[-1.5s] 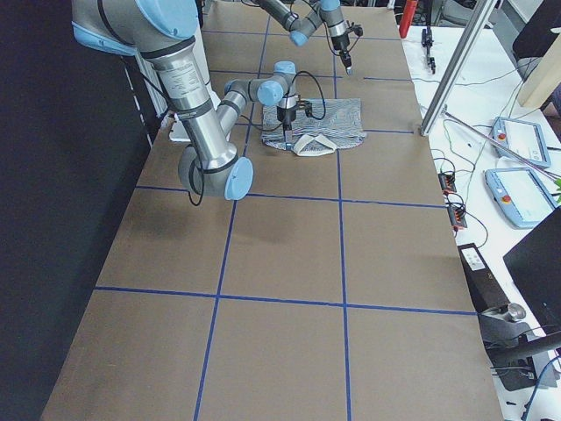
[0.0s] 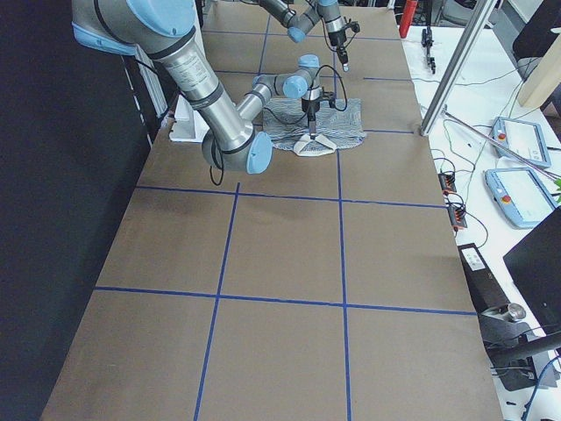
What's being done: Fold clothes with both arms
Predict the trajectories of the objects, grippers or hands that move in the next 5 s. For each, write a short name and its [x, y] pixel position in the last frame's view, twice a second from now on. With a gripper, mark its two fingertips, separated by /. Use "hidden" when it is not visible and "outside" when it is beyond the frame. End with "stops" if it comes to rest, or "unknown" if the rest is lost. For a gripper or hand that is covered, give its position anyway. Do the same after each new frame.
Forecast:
robot's right gripper: [312, 128]/[313, 139] [311, 130]/[312, 140] [307, 135]/[309, 146] [309, 147]/[311, 158] [315, 146]/[317, 158] [314, 133]/[313, 146] [293, 129]/[282, 140] [282, 131]/[269, 140] [279, 135]/[266, 144] [279, 137]/[267, 145] [273, 140]/[271, 142]

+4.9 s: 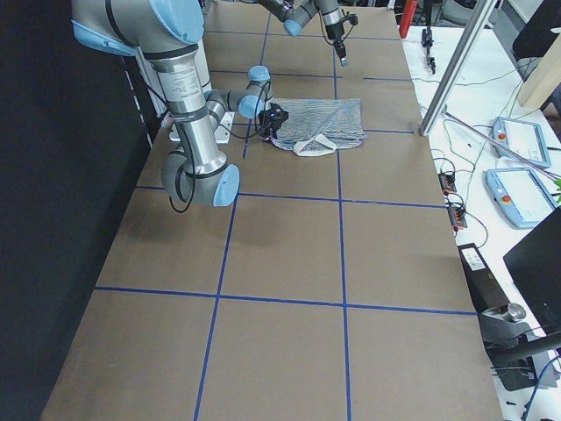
striped shirt with white collar: [314, 125] [313, 125] [313, 126] [313, 126] [313, 126] [313, 126] [313, 126] [313, 126] [312, 126] [308, 129] [304, 131]
robot's left gripper: [344, 66]/[345, 67] [342, 66]/[343, 67] [304, 78]/[305, 78] [268, 95]/[270, 96] [264, 97]/[267, 100] [263, 99]/[266, 102] [259, 101]/[262, 104] [257, 103]/[259, 105] [258, 103]/[258, 103] [256, 93]/[256, 93] [261, 82]/[261, 82]
robot's right gripper: [274, 139]/[271, 142] [271, 139]/[271, 140] [270, 135]/[269, 136] [270, 134]/[269, 134] [269, 134]/[269, 134] [269, 134]/[269, 135] [270, 134]/[269, 135] [270, 134]/[269, 135] [269, 136]/[269, 136] [260, 129]/[259, 129] [261, 120]/[260, 121]

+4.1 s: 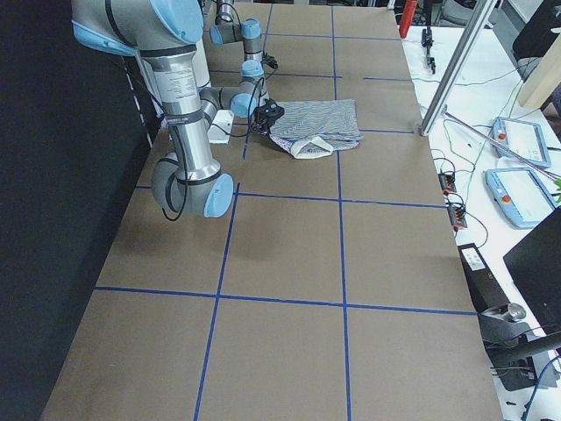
robot's left gripper: [258, 102]/[258, 102] [255, 90]/[255, 90] [265, 82]/[265, 82] [306, 81]/[306, 81] [322, 87]/[322, 87] [343, 97]/[343, 98] [344, 96]/[344, 96] [328, 108]/[328, 108] [322, 113]/[322, 113] [323, 115]/[323, 115] [336, 115]/[336, 115]
robot's right gripper: [269, 136]/[268, 136] [258, 127]/[257, 128] [265, 120]/[264, 121] [306, 122]/[305, 123] [330, 133]/[329, 133] [363, 139]/[356, 144] [373, 127]/[357, 139] [337, 122]/[327, 131] [316, 131]/[316, 131] [320, 136]/[320, 136] [342, 136]/[342, 136]

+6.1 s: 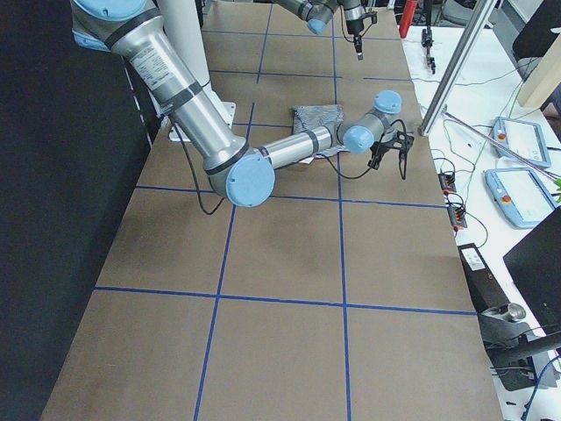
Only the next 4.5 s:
robot's left gripper: [361, 65]/[361, 65] [363, 30]/[363, 30] [347, 8]/[347, 8] outside outside outside stops
robot's right gripper: [375, 164]/[375, 164] [380, 202]/[377, 218] [371, 241]/[372, 268] [363, 256]/[366, 286] [358, 260]/[361, 289] [355, 251]/[359, 280] [338, 247]/[340, 275] [326, 257]/[327, 286] [314, 266]/[314, 295] [310, 269]/[310, 298]

